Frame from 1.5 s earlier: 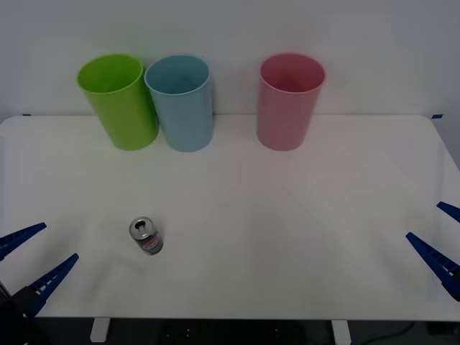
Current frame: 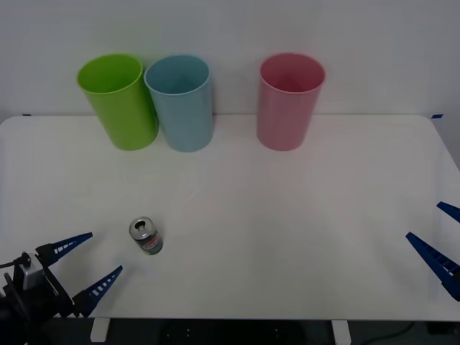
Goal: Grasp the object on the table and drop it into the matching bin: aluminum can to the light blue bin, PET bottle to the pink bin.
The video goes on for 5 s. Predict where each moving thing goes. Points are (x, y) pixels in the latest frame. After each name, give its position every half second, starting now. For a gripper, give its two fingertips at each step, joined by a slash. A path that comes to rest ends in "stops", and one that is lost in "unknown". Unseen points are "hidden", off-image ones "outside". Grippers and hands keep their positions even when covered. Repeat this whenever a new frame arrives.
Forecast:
Pepsi aluminum can: (147, 236) (147, 236) (147, 236) (147, 236) (147, 236) (144, 236) (141, 227) (136, 206) (133, 178) (131, 139) (114, 104)
robot's left gripper: (121, 267)/(93, 237) (142, 257)/(115, 228) (156, 250)/(128, 222) (166, 245)/(139, 217) (167, 245)/(142, 219) (157, 234)/(152, 229) (154, 229)/(152, 228) (151, 208)/(149, 207) (143, 173)/(141, 172) (146, 133)/(144, 131) (124, 95)/(122, 95)

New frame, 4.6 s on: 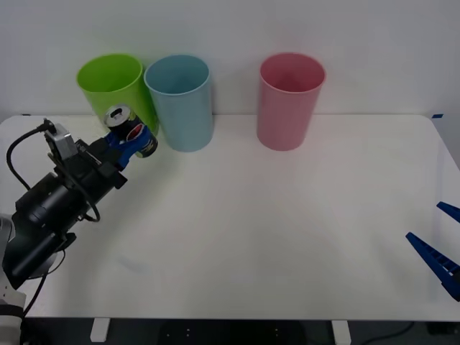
Pepsi aluminum can: (131, 131) (110, 97) (114, 60) (128, 43) (143, 30) (156, 21) (166, 24) (167, 25) hidden hidden hidden
robot's left gripper: (144, 125)/(142, 124) (121, 89)/(119, 88) (125, 51)/(122, 51) (138, 35)/(135, 34) (151, 24)/(149, 24) (163, 19)/(161, 19) (174, 21)/(172, 21) (185, 23)/(166, 21) (199, 24)/(159, 18) (193, 25)/(154, 21) (174, 37)/(136, 34)

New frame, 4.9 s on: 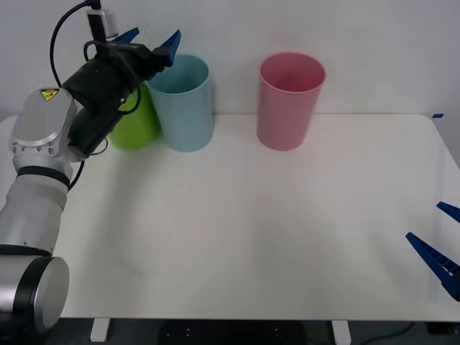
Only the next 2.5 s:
robot's left gripper: (176, 34)/(139, 31) (152, 61)/(116, 56) (114, 97)/(77, 86) (83, 139)/(48, 122) (56, 178)/(22, 153) (46, 202)/(12, 174)

